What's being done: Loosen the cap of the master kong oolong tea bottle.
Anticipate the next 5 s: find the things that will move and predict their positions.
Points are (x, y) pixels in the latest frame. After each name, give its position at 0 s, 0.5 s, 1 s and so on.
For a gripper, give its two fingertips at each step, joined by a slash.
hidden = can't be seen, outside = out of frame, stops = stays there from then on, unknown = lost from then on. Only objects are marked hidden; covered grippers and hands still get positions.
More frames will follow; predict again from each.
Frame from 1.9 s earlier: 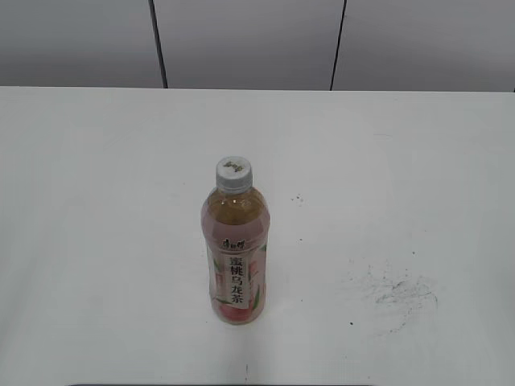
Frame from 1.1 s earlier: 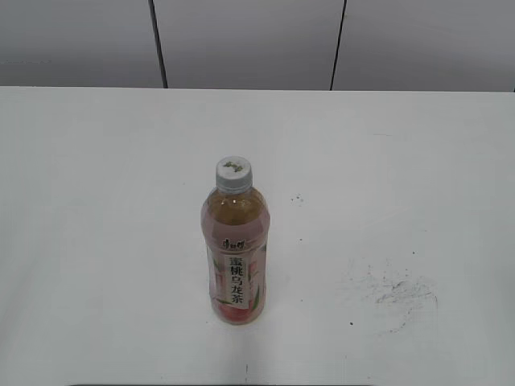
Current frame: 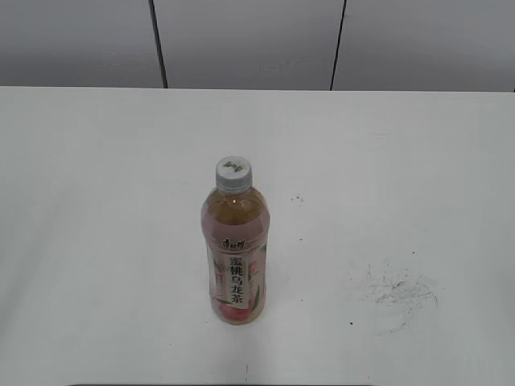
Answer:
robot's left gripper: outside outside outside (48, 110)/(89, 113) (113, 179)/(144, 198) (150, 217)/(169, 250) (181, 205)/(199, 246) (216, 171)/(238, 211) (252, 196)/(273, 237) (264, 201)/(282, 232) (267, 205)/(283, 235)

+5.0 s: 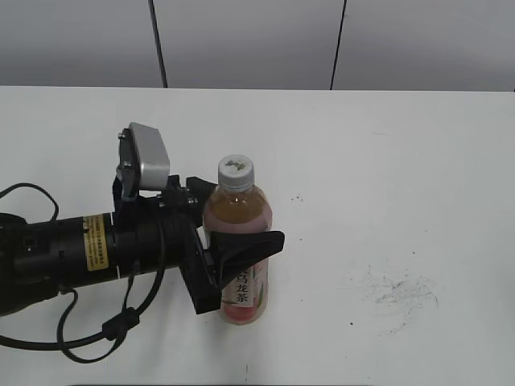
robot's right gripper: outside outside outside outside (436, 107)/(462, 90) (277, 102)/(318, 83) (223, 151)/(266, 136) (207, 171)/(250, 157) (213, 175)/(254, 160) (210, 184)/(251, 169) (212, 187)/(251, 172)

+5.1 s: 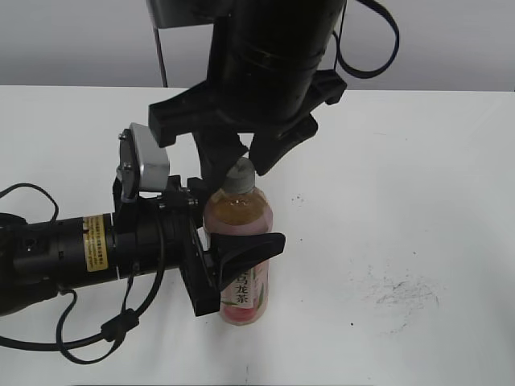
robot's right gripper: (212, 185)/(251, 171) (218, 184)/(247, 173) (224, 188)/(242, 170) (238, 191)/(230, 166) (247, 185)/(219, 170) (248, 199)/(214, 158) (210, 195)/(251, 162) (225, 182)/(247, 167) (234, 188)/(233, 163) (244, 186)/(213, 176) (235, 207)/(197, 166)

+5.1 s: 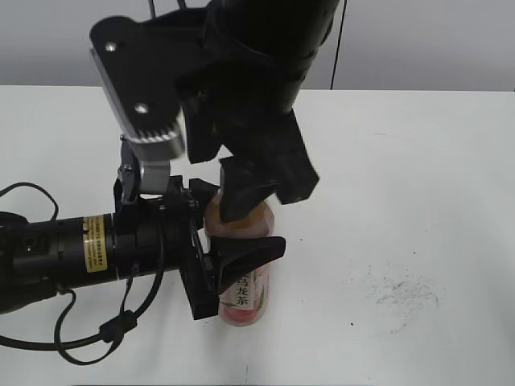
robot's right gripper: (229, 213)/(201, 164) (216, 186)/(256, 160) (218, 184)/(253, 162) (218, 194)/(251, 171) (221, 194)/(248, 175) (222, 189)/(249, 169) (228, 192)/(239, 169) (248, 192)/(222, 174) (250, 188)/(217, 176) (231, 207)/(236, 155) (224, 192)/(257, 158)

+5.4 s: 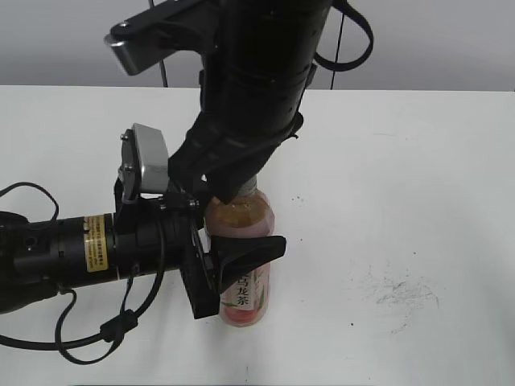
robot's right gripper: (228, 193)/(249, 170) (232, 199)/(231, 173) (229, 203)/(211, 187) (232, 205)/(234, 161) (219, 187)/(251, 151) (233, 207)/(265, 172) (247, 198)/(259, 175) (262, 192)/(245, 168) (260, 178)/(230, 165) (255, 193)/(238, 145) (215, 207)/(237, 162)

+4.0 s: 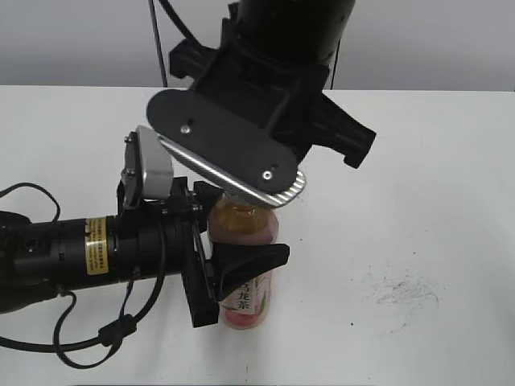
robot's right gripper: (261, 179)/(231, 165) (252, 193)/(241, 144) (215, 207)/(237, 163) (226, 199)/(249, 157) (239, 194)/(248, 170) (246, 199)/(228, 174) (245, 200)/(224, 177) (244, 200)/(224, 174) (252, 200)/(227, 166) (247, 210)/(232, 158) (230, 216)/(235, 164)

